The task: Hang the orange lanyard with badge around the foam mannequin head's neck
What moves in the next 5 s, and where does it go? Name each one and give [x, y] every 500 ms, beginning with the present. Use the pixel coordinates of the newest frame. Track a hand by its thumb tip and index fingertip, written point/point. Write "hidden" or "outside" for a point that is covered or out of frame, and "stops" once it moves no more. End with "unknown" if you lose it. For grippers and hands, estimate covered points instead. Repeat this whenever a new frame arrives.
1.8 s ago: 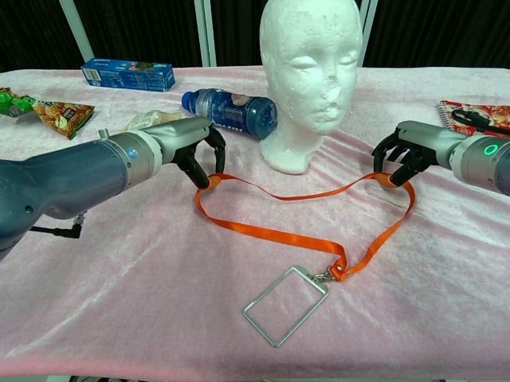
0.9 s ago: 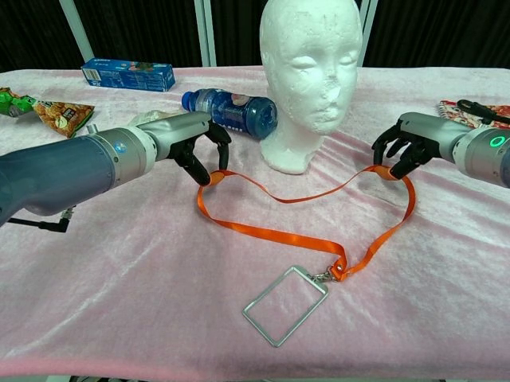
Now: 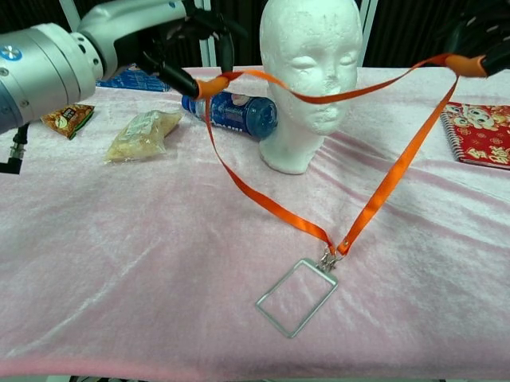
orange lanyard with badge holder: [328, 185] [322, 128] [315, 83] [304, 85] [291, 89] [282, 110] [282, 137] stops
left robot hand: [228, 80]/[227, 73] outside outside outside outside [200, 44]/[197, 27] [211, 78]/[206, 33] [208, 64]/[199, 8] [109, 62]/[101, 0] outside outside
right robot hand: [446, 60]/[449, 53] outside outside outside outside [361, 13]/[358, 11] [354, 31]/[351, 17] [413, 14]/[414, 0] outside [508, 147]/[500, 120] [460, 154]/[435, 145]

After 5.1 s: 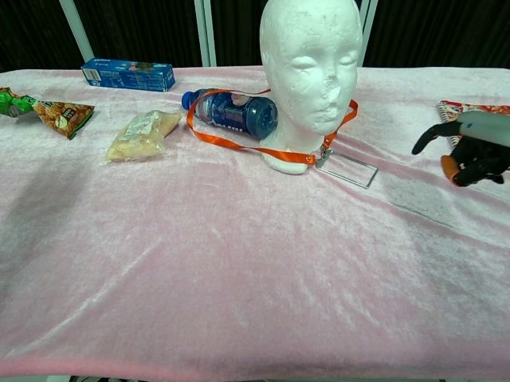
orange lanyard with badge holder: [282, 138] [282, 138] [282, 138] [282, 139] [282, 140] [283, 143] [284, 147] [286, 151] [289, 158] [292, 167] [298, 178]
right robot hand: [444, 157]/[414, 153] [384, 168]/[360, 164] [382, 173]/[361, 170] [381, 180]/[361, 181] [381, 185]/[360, 188] [376, 191]/[355, 197] [373, 201]/[351, 206] [369, 210]/[347, 216] [364, 223]/[341, 231] [365, 242]/[339, 250] [376, 266]/[347, 274]

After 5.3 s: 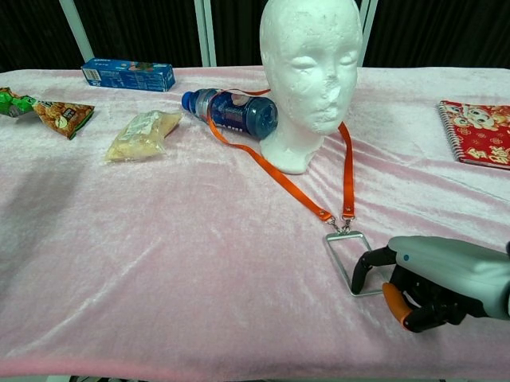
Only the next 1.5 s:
right robot hand: [386, 283]/[355, 291] [379, 281]/[339, 250] [480, 227]/[452, 170] outside

